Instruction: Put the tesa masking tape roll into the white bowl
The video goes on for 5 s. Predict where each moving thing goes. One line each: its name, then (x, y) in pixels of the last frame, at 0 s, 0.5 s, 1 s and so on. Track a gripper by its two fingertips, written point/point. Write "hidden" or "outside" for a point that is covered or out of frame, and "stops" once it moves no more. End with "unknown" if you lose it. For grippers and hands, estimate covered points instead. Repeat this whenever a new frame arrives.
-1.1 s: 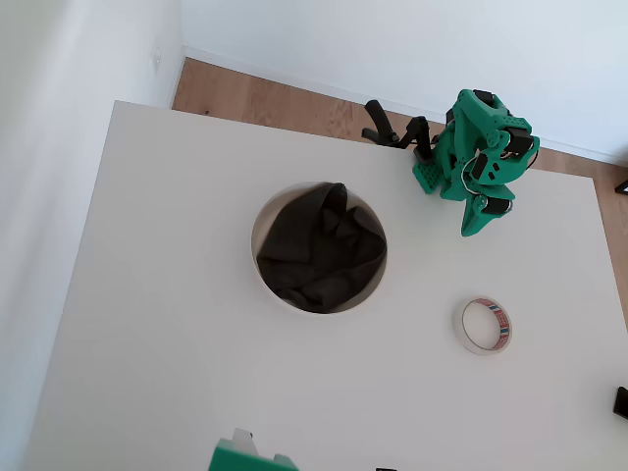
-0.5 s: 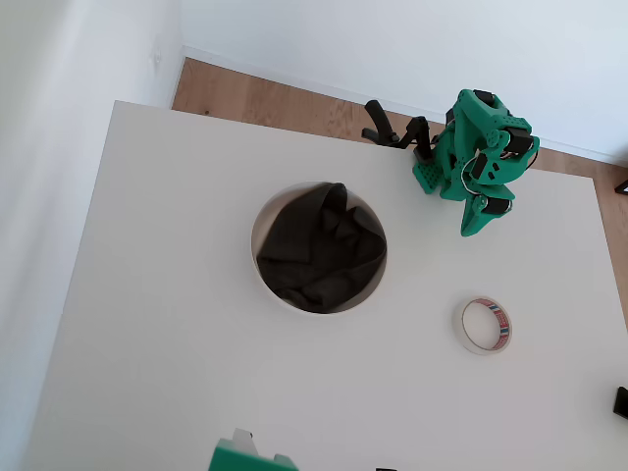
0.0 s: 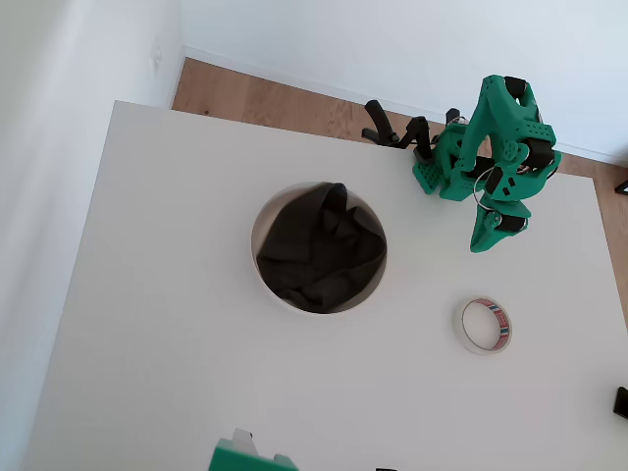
masking tape roll: (483, 326) (483, 326) (483, 326) (483, 326) (483, 325) (482, 321) (481, 318) (499, 311) (521, 304) (489, 257) (338, 239)
gripper: (472, 254)/(472, 254) (469, 279)/(471, 285) (470, 285)/(474, 300) (470, 289)/(473, 305) (468, 295)/(471, 309) (466, 295)/(468, 309) (472, 290)/(473, 299) (472, 289)/(473, 292) (505, 280)/(506, 284) (474, 244)/(475, 245) (349, 235)/(347, 236)

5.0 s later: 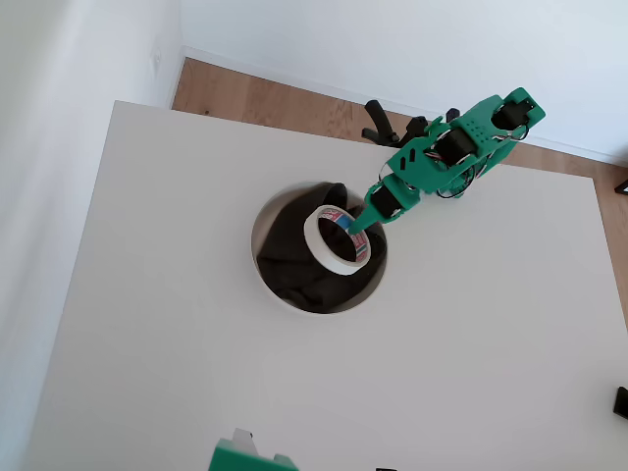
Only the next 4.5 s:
masking tape roll: (338, 239) (294, 251) (291, 253) (288, 255) stops
gripper: (349, 235)/(347, 236) (313, 246)/(310, 246) (310, 246)/(307, 247) (313, 248)/(313, 248) (422, 273)/(422, 273) (496, 244)/(496, 244) (478, 245)/(478, 245) (464, 246)/(464, 246) (461, 238)/(461, 238) (459, 236)/(459, 236)

